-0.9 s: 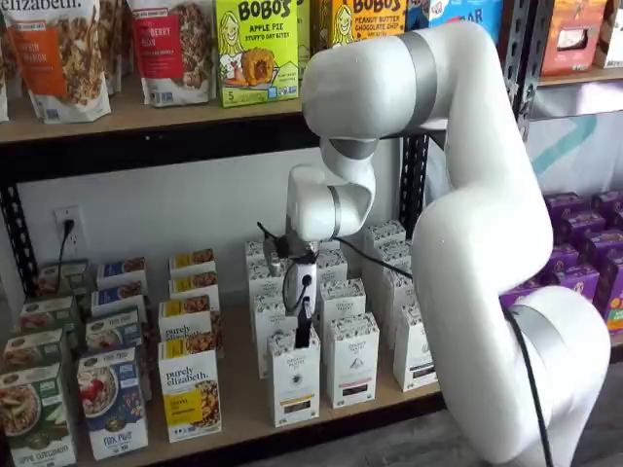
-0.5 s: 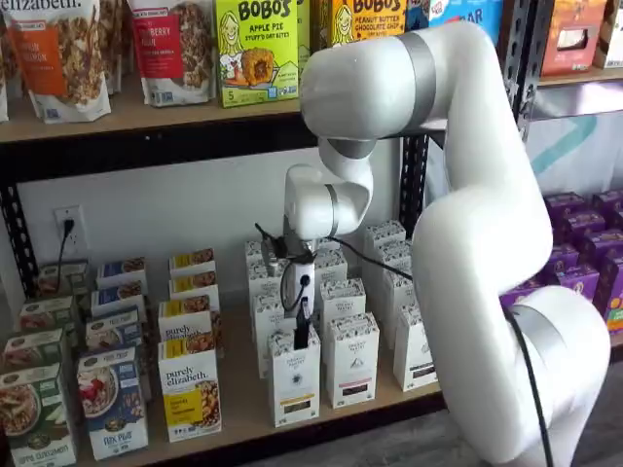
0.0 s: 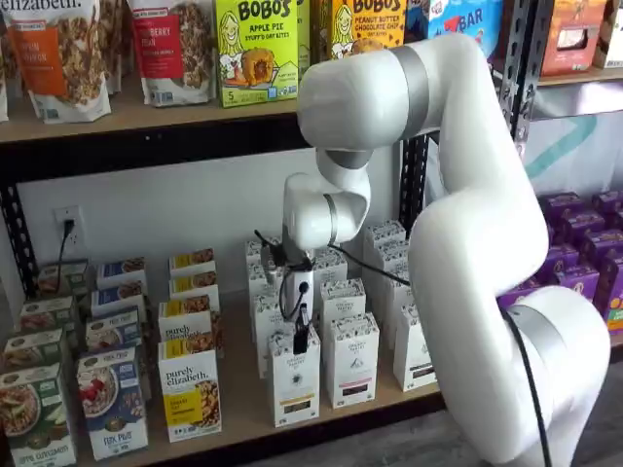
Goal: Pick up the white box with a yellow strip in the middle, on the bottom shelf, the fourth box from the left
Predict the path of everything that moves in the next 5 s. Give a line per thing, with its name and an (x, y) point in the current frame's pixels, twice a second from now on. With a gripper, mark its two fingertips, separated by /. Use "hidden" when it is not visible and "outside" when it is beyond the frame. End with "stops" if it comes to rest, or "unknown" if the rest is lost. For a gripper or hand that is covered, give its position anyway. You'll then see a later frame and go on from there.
white box with yellow strip: (294, 377) (294, 377) (294, 377) (294, 377) (294, 377) (294, 377) (294, 378) (294, 380) (295, 386) (298, 391) (304, 391)
gripper: (299, 348)/(290, 320) (298, 350)/(289, 322) (297, 352)/(288, 324) (297, 361)/(289, 333) (296, 367)/(288, 340) (296, 367)/(290, 345) (297, 366)/(291, 348) (296, 365)/(292, 349) (298, 371)/(293, 355) (302, 377)/(297, 360) (310, 374)/(304, 355)

